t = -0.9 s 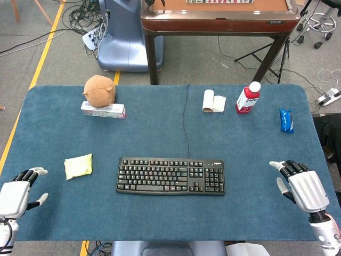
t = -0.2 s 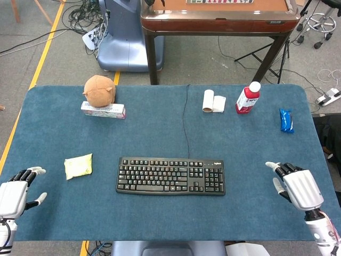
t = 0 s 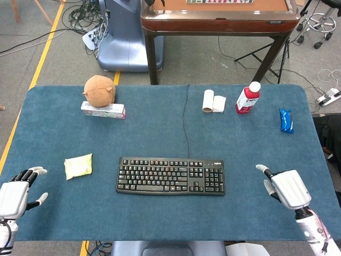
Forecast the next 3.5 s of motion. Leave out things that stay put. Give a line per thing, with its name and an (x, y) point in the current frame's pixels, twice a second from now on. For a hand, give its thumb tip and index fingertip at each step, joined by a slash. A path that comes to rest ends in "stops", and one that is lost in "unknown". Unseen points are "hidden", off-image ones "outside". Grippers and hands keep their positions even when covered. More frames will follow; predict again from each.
left robot hand: (47, 194)/(46, 171) (46, 194)/(45, 171) (44, 193)/(42, 171) (42, 193)/(40, 171) (40, 193)/(38, 171) (40, 194)/(38, 172) (41, 195)/(39, 173) (43, 196)/(40, 173)
right robot hand: (266, 181)/(257, 166) (244, 182)/(234, 171) (235, 182)/(226, 172) (231, 183)/(222, 174) (229, 183)/(220, 175) (229, 183)/(220, 174) (251, 183)/(242, 171) (271, 184)/(262, 172)

